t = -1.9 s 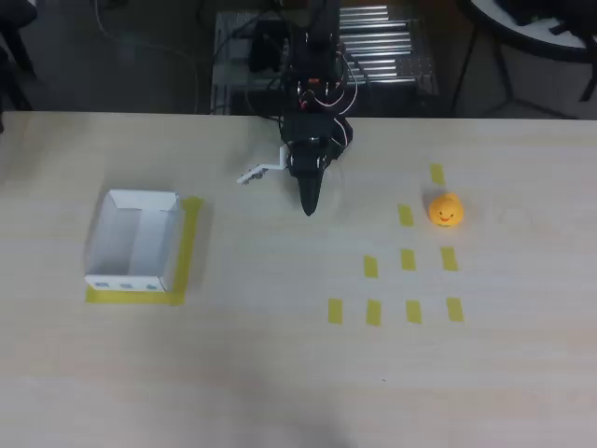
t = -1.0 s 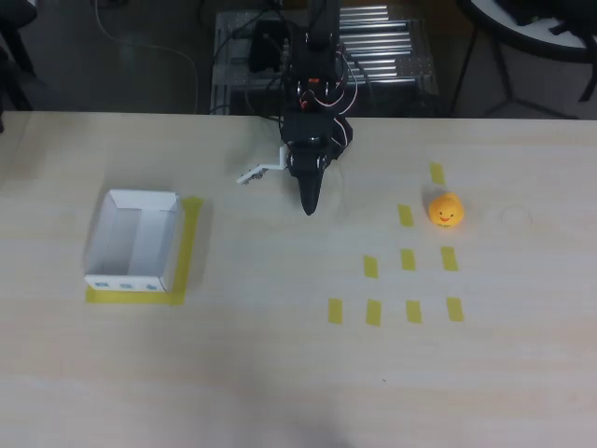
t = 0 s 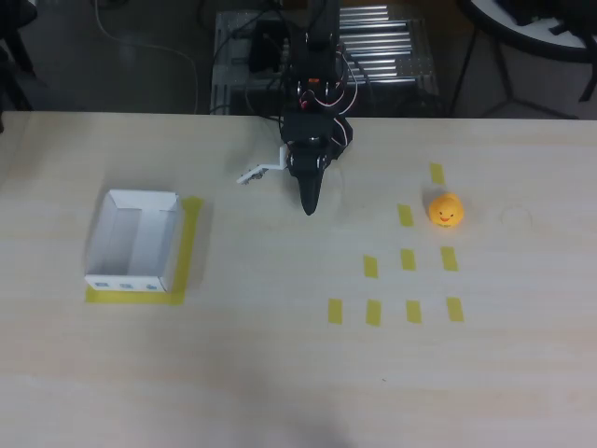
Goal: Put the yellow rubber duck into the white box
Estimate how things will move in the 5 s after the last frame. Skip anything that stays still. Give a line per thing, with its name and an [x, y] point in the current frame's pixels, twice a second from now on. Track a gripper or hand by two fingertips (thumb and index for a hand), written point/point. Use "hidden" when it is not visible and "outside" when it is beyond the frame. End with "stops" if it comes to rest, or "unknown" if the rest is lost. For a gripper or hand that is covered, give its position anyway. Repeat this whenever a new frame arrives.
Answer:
gripper: [312, 214]/[311, 215] [312, 214]/[311, 215] [312, 214]/[312, 214] [315, 212]/[315, 212] [335, 191]/[335, 191] [356, 177]/[379, 190] [380, 179]/[420, 197] [399, 190]/[430, 203] [404, 189]/[467, 210] [413, 186]/[477, 202] [408, 192]/[470, 208]

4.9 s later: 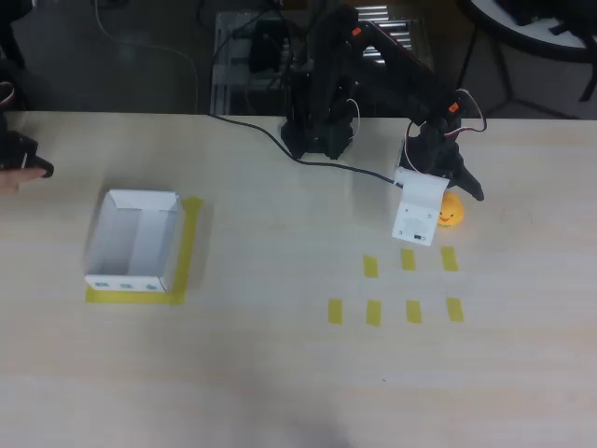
yellow rubber duck: [446, 210] [446, 210] [446, 210] [446, 210] [444, 209] hidden [445, 209] [415, 198] [344, 167] [267, 145] [202, 144]
human hand: [17, 189]/[44, 172] [20, 195]/[46, 178] [25, 198]/[49, 184] [33, 201]/[53, 188] [42, 208]/[54, 194] [41, 210]/[43, 191] outside outside outside outside outside
gripper: [410, 190]/[473, 207] [404, 195]/[464, 212] [403, 200]/[460, 217] [410, 204]/[456, 218] [417, 209]/[453, 224] [432, 216]/[446, 222] [437, 217]/[449, 223] [421, 205]/[432, 210] [335, 180]/[339, 183] [258, 153]/[256, 152] [195, 153]/[189, 151]

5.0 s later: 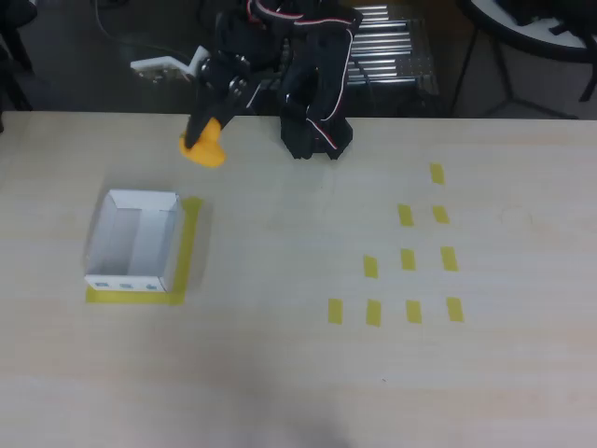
yellow rubber duck: [202, 144] [170, 184] [139, 198] [118, 204] [111, 212] [108, 217] [106, 221] [108, 238] [112, 258] stops
gripper: [195, 153]/[189, 151] [154, 185]/[146, 186] [143, 202]/[135, 204] [110, 199]/[100, 200] [104, 211]/[96, 212] [97, 211]/[79, 214] [104, 215]/[85, 220] [123, 223]/[106, 230] [121, 223]/[96, 232] [155, 209]/[149, 210] [261, 171]/[261, 171]

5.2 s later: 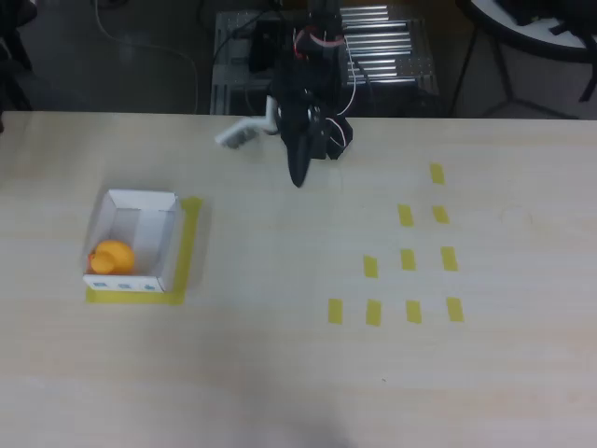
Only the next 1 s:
gripper: [298, 188]/[298, 188] [316, 214]/[316, 214] [316, 216]/[316, 216]

